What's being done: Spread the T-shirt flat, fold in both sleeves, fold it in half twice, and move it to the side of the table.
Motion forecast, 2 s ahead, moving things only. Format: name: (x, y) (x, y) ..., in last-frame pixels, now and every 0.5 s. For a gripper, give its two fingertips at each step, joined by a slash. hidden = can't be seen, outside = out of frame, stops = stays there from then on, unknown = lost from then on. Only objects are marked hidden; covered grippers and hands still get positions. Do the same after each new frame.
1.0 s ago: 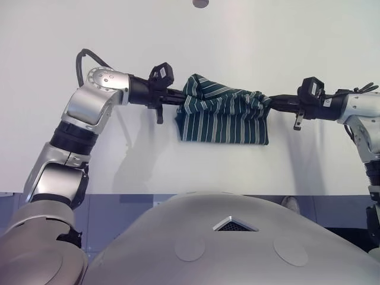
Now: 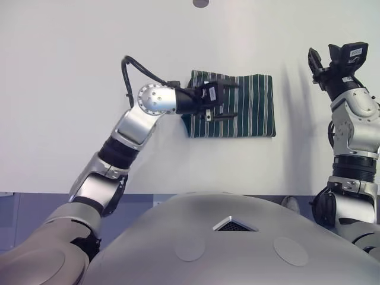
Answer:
green striped T-shirt: (230, 106) (180, 68) (99, 11) (95, 13) (97, 17)
left gripper: (239, 85)/(237, 115) (166, 73)/(177, 90) (60, 40)/(81, 36) outside outside
right gripper: (311, 48)/(331, 45) (304, 47)/(324, 45) (305, 24)/(326, 21) (288, 2)/(316, 1) (268, 0)/(298, 0)

